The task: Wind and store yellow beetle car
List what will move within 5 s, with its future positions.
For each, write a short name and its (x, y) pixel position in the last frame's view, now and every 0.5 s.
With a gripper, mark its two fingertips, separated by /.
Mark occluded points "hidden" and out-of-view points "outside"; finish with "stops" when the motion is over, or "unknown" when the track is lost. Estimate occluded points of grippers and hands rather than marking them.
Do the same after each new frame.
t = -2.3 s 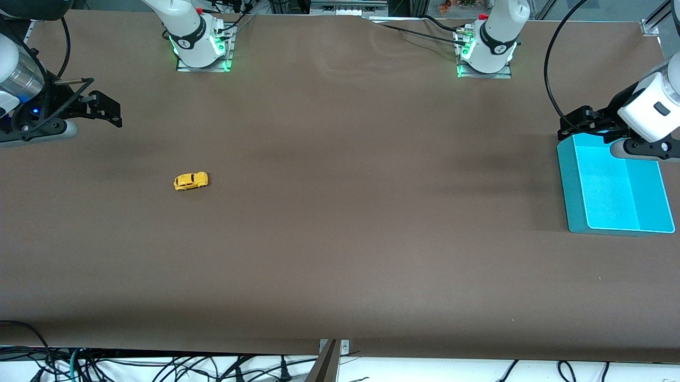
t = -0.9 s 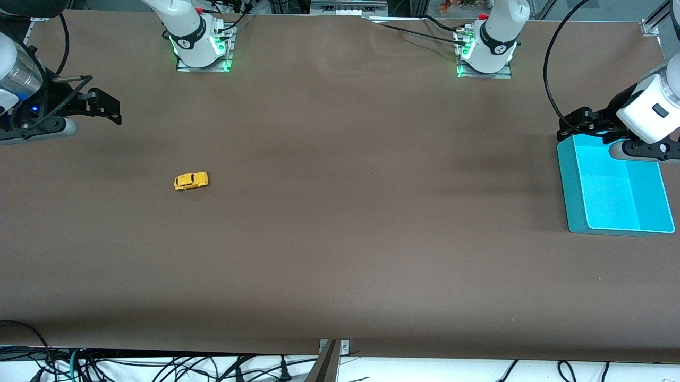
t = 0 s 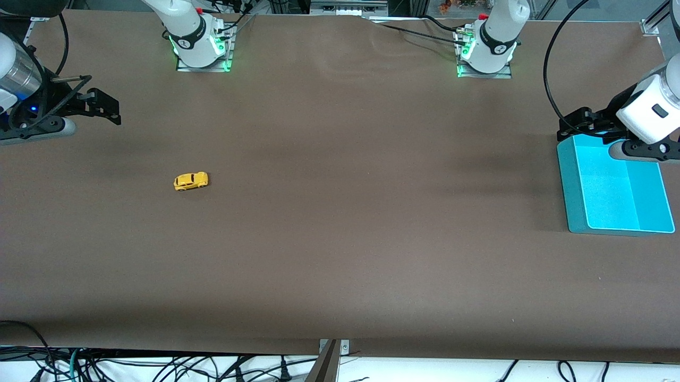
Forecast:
robot's left gripper: (560, 136)/(602, 139) (560, 136)/(602, 139) (560, 136)/(601, 139) (560, 136)/(601, 139) (560, 136)/(601, 139) (560, 136)/(601, 139) (558, 131)/(596, 150) (560, 129)/(594, 154) (562, 127)/(587, 160) (560, 135)/(576, 172) (560, 140)/(574, 178)
robot's right gripper: (75, 128)/(118, 121) (76, 128)/(118, 121) (78, 127)/(119, 121) (80, 127)/(122, 120) (103, 139)/(139, 122) (143, 163)/(163, 136) (166, 180)/(175, 152) (178, 188)/(182, 161) (186, 193)/(189, 170) (188, 189)/(190, 176) (190, 189)/(192, 176)

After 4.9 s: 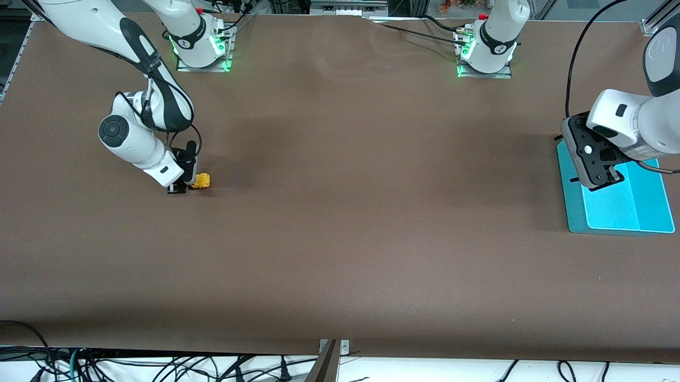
yellow beetle toy car: (193, 181) (189, 182) (184, 182) (177, 182) (164, 182) (151, 182) (154, 180) (173, 178) (256, 171) (329, 166) (402, 161)
robot's left gripper: (560, 140)/(575, 177) (555, 145)/(569, 182) (550, 160)/(565, 195) (551, 166)/(568, 200) (544, 163)/(558, 197) (541, 162)/(552, 195) (537, 163)/(545, 196) (534, 161)/(541, 193) (528, 158)/(533, 190) (525, 157)/(530, 187) (520, 156)/(524, 185)
robot's right gripper: (190, 189)/(192, 176) (190, 189)/(192, 176) (186, 189)/(188, 177) (171, 190)/(173, 178) (152, 190)/(154, 177) (142, 189)/(144, 176) (144, 189)/(146, 176) (145, 197)/(147, 172) (136, 204)/(138, 177) (106, 199)/(117, 167) (67, 171)/(97, 140)

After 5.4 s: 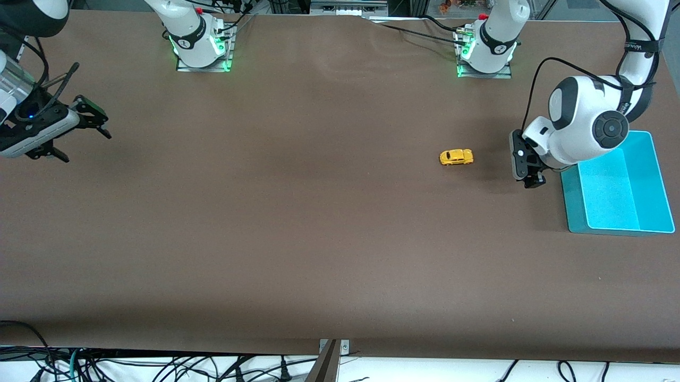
yellow beetle toy car: (456, 157) (458, 157) (459, 157) (460, 157) (460, 158) (462, 157) (472, 156) (522, 157) (571, 159) (602, 158) (611, 165)
robot's left gripper: (517, 150)/(520, 179) (494, 147)/(494, 175) (465, 141)/(468, 167) (460, 138)/(464, 164) (456, 139)/(461, 164) (456, 145)/(459, 161) (464, 147)/(467, 160) (513, 151)/(515, 165) (582, 155)/(585, 169) (600, 151)/(603, 164) (607, 160)/(608, 173)
robot's right gripper: (69, 159)/(107, 137) (83, 131)/(123, 124) stops

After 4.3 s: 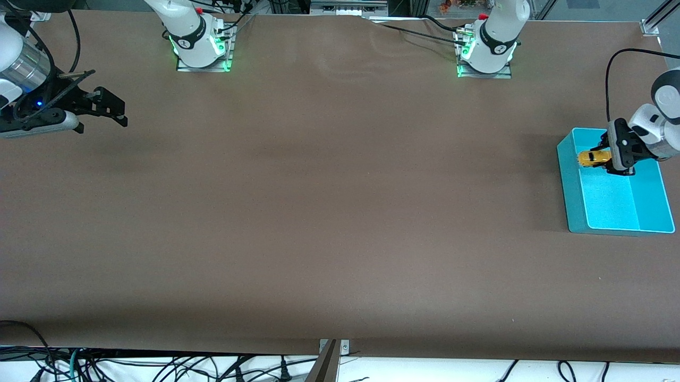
yellow beetle toy car: (595, 158) (609, 161) (613, 171) (616, 176) (613, 179) (613, 180) stops
robot's left gripper: (594, 152)/(596, 165) (606, 154)/(609, 167) (614, 166)/(615, 179) (613, 172)/(614, 185) (612, 174)/(614, 186) (613, 176)/(615, 189) (615, 173)/(619, 199) (603, 169)/(611, 197) (559, 162)/(571, 193) (524, 150)/(546, 179) (544, 146)/(581, 161)
robot's right gripper: (84, 130)/(124, 124) (84, 130)/(124, 124) (84, 130)/(124, 124) (84, 130)/(124, 124) (84, 130)/(124, 124) (84, 130)/(124, 124) (84, 130)/(124, 124) (84, 130)/(124, 124) (89, 127)/(129, 122) (95, 123)/(136, 117) (95, 119)/(137, 113)

